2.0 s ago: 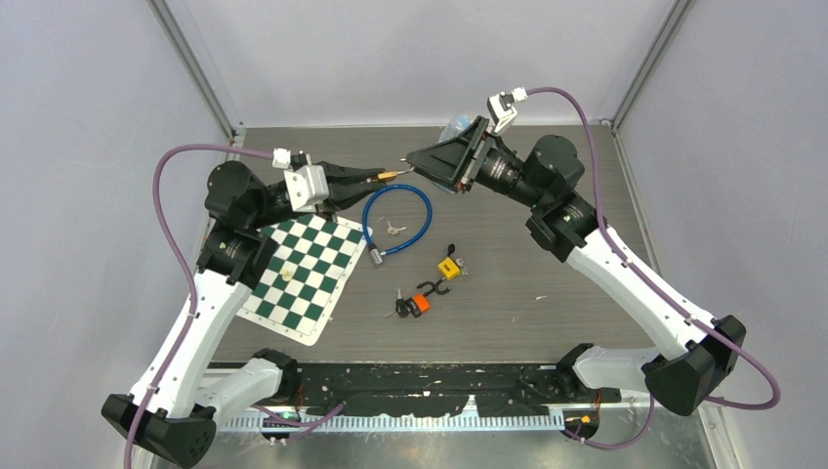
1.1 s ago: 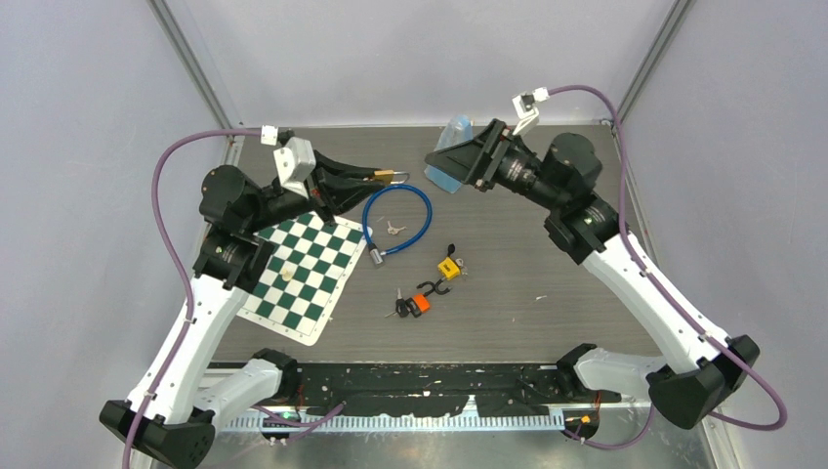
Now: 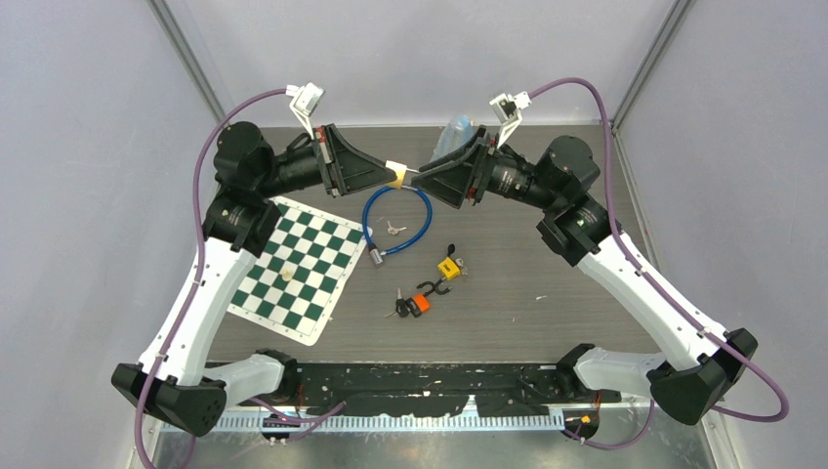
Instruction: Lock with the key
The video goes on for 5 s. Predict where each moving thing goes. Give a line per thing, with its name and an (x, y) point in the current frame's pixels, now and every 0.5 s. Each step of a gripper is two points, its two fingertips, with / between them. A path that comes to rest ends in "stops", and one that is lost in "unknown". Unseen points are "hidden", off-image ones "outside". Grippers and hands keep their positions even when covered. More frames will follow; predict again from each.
brass padlock: (402, 175) (401, 173) (403, 171) (410, 165) (410, 165) (409, 167) (413, 166) (414, 158) (421, 169) (413, 164) (409, 157)
robot's left gripper: (395, 172)/(395, 172) (394, 170)/(395, 170) (397, 169)/(398, 170) (408, 167)/(409, 168) (411, 162)/(411, 162) (410, 168)/(411, 168) (413, 167)/(414, 168) (416, 157)/(417, 158) (418, 172)/(419, 172) (410, 166)/(410, 166) (403, 152)/(403, 152)
robot's right gripper: (413, 180)/(419, 169) (415, 175)/(417, 173) (414, 175)/(415, 174) (417, 170)/(417, 170) (414, 167)/(415, 167) (412, 171)/(412, 171) (415, 171)/(415, 171) (416, 162)/(416, 161) (423, 177)/(430, 175) (424, 176)/(435, 165) (403, 170)/(410, 164)

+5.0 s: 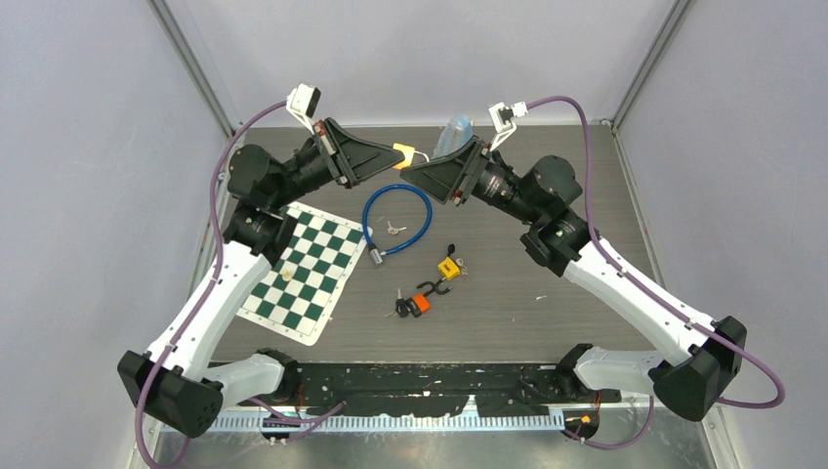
brass padlock: (409, 157) (409, 162) (406, 162) (406, 169) (408, 171) (409, 173) (420, 167) (484, 171) (526, 225) (536, 237) hidden
small silver key: hidden hidden hidden hidden hidden hidden (378, 174) hidden hidden hidden (511, 246)
robot's left gripper: (403, 152)/(403, 152) (403, 158)/(403, 158) (402, 158)/(402, 156) (388, 161)/(388, 161) (385, 165)/(386, 166) (385, 168)/(385, 169) (373, 166)/(374, 166) (425, 190)/(426, 190) (506, 214)/(507, 214) (516, 231)/(519, 231) (498, 237)/(516, 234)
robot's right gripper: (402, 171)/(408, 166) (404, 167)/(406, 166) (402, 168)/(403, 168) (405, 172)/(406, 172) (406, 177)/(407, 177) (408, 178)/(409, 178) (423, 169)/(424, 169) (485, 175)/(487, 176) (529, 229)/(532, 231) (536, 238)/(538, 240) (530, 233)/(531, 235)

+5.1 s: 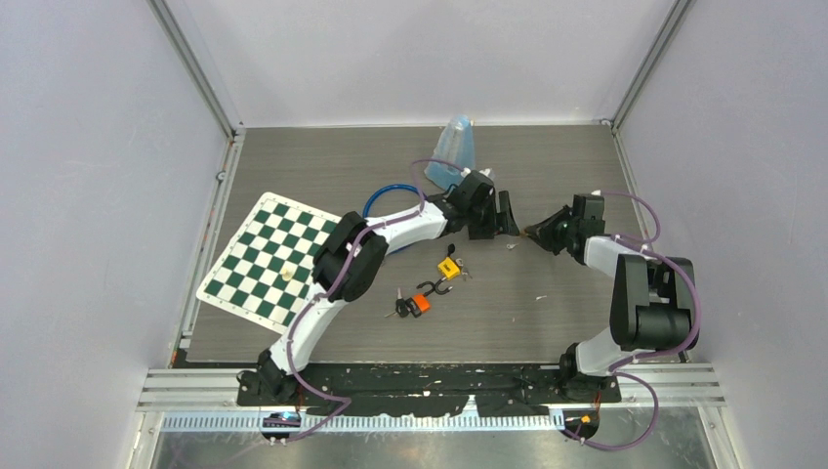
yellow padlock with black shackle: (448, 271) (448, 271) (448, 271) (448, 271) (448, 271) (448, 271) (447, 264) (432, 233) (425, 226) (419, 223) hidden
robot's left gripper: (495, 235)/(518, 231) (458, 207)/(493, 212) (380, 221)/(415, 229) (332, 241)/(370, 245) (325, 248)/(362, 252) (322, 247)/(359, 250) (314, 243)/(352, 245) (323, 207)/(359, 213) (375, 211)/(393, 218) (391, 212)/(409, 219) (409, 218)/(420, 224)
robot's right gripper: (529, 232)/(531, 234) (537, 237)/(551, 258) (501, 238)/(524, 248) (456, 255)/(479, 264) (435, 260)/(462, 274) (441, 265)/(459, 276) (442, 258)/(463, 261) (423, 243)/(435, 225) (417, 235)/(421, 208) (408, 233)/(409, 206) (409, 239)/(409, 212)

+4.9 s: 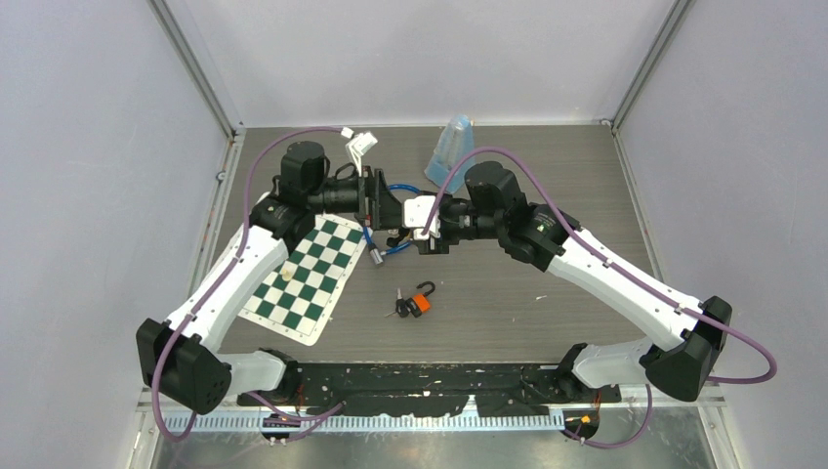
yellow padlock with black shackle: hidden hidden hidden hidden (398, 202) (394, 191) (402, 173) stops
robot's left gripper: (408, 214)/(419, 221) (410, 223)/(418, 227) (404, 224)/(411, 226) (406, 223)/(409, 223) (387, 204)/(392, 204) (387, 193)/(390, 194) (391, 177)/(391, 179) stops
robot's right gripper: (409, 239)/(409, 212) (408, 235)/(408, 208) (404, 233)/(405, 207) (405, 236)/(408, 202) (424, 229)/(445, 194) (422, 211)/(442, 177) (421, 200)/(433, 153) (420, 174)/(431, 147) (420, 164)/(423, 156) (421, 168)/(424, 159) (414, 180)/(421, 154)

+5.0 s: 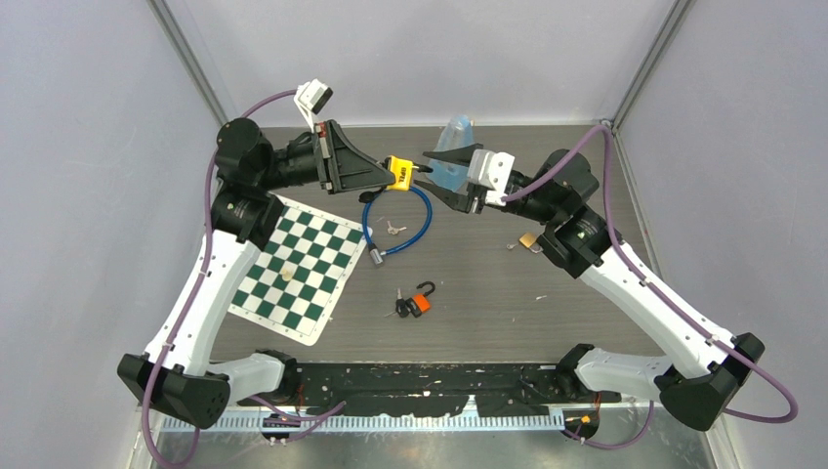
yellow padlock with black shackle: (405, 174) (404, 175) (403, 179) (402, 191) (414, 183) (417, 178) (410, 196) (406, 197) (405, 194) (401, 192) (398, 189)
robot's left gripper: (395, 175)/(395, 175) (394, 176)/(394, 176) (392, 179)/(392, 179) (390, 194)/(390, 199) (394, 181)/(396, 200) (391, 164)/(393, 204) (391, 161)/(396, 206) (407, 184)/(408, 215) (407, 198)/(408, 207) (401, 193)/(403, 201) (392, 190)/(395, 197)
robot's right gripper: (415, 180)/(422, 153) (414, 174)/(415, 168) (412, 182)/(413, 177) (411, 201)/(412, 197) (425, 201)/(426, 197) (435, 190)/(436, 185) (430, 207)/(431, 202) (424, 207)/(425, 203) (423, 207)/(424, 203) (425, 213)/(432, 182) (415, 187)/(416, 175)

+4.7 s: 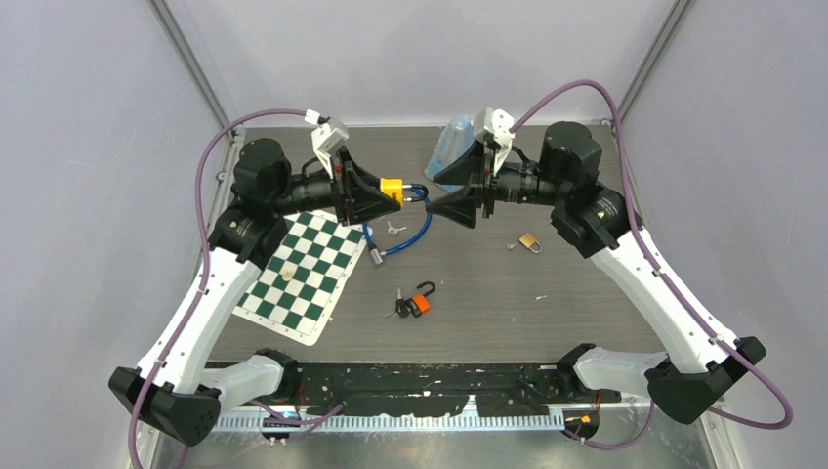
yellow padlock with black shackle: (400, 192) (396, 186) (393, 181) (392, 178) (389, 172) (392, 168) (394, 171) (393, 178) (395, 181) stops
robot's left gripper: (397, 195)/(400, 203) (392, 191)/(395, 198) (395, 189)/(398, 195) (397, 186)/(400, 192) (395, 182)/(398, 188) (400, 170)/(402, 175) (396, 175)/(399, 179) (395, 185)/(397, 189) (397, 191)/(398, 195) stops
robot's right gripper: (427, 206)/(433, 178) (415, 182)/(415, 177) (411, 177)/(411, 175) (404, 175)/(404, 173) (393, 172)/(394, 170) (395, 159)/(395, 157) (400, 182)/(407, 166) (411, 188)/(415, 172) (398, 189)/(402, 175) (389, 188)/(391, 180) (390, 188)/(397, 176)

